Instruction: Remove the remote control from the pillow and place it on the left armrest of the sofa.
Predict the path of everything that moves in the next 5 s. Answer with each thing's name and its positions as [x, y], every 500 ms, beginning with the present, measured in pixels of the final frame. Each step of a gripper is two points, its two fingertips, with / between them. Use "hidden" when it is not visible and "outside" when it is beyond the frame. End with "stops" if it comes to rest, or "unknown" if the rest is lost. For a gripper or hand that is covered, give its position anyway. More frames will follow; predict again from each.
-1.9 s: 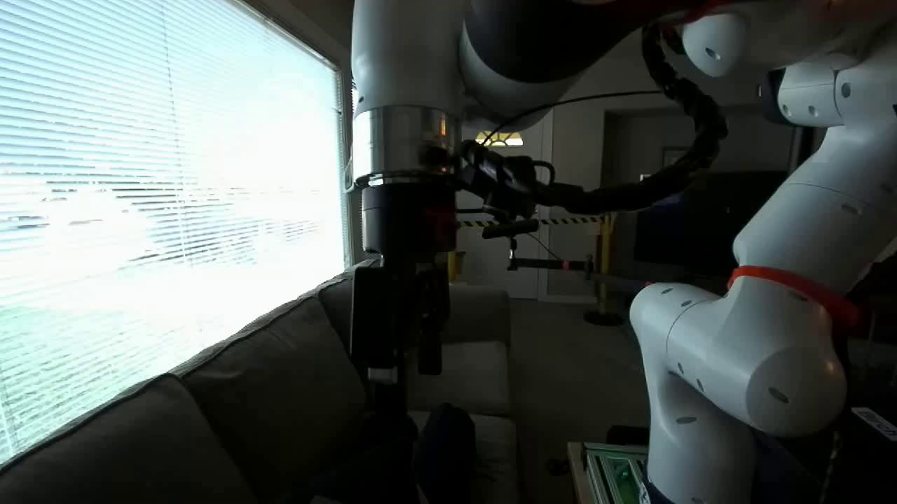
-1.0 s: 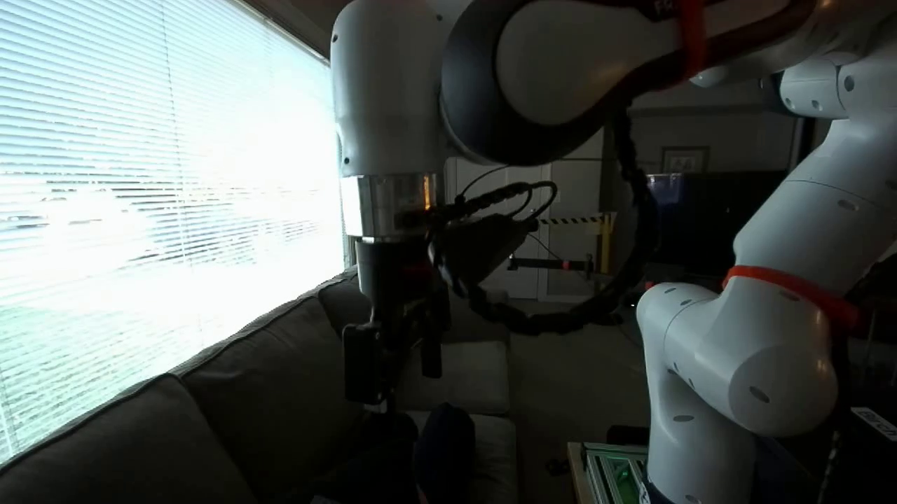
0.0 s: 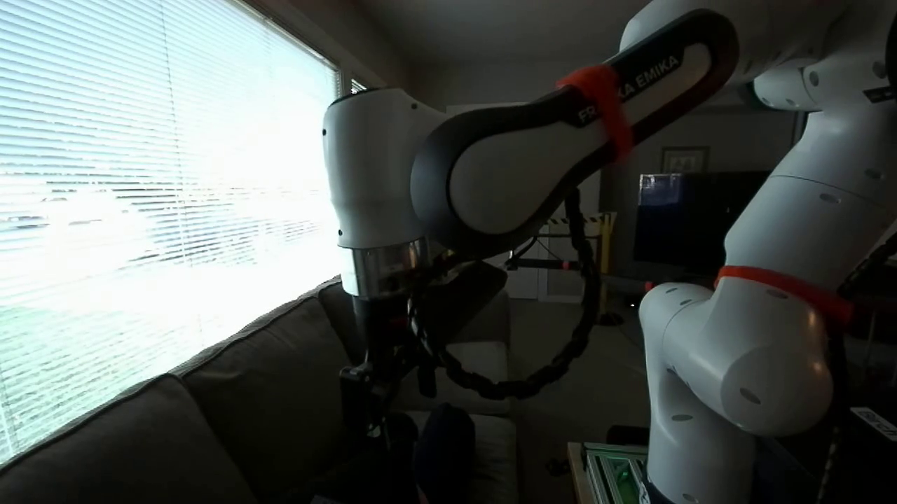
gripper: [427, 394]/[384, 444] [429, 400]/[384, 447] [405, 423]/[357, 466] [382, 441]/[344, 488] [386, 437]/[349, 484] [404, 442]/[366, 485] [388, 476]/outside [381, 495]/outside [373, 487]/outside [369, 496]/outside outside

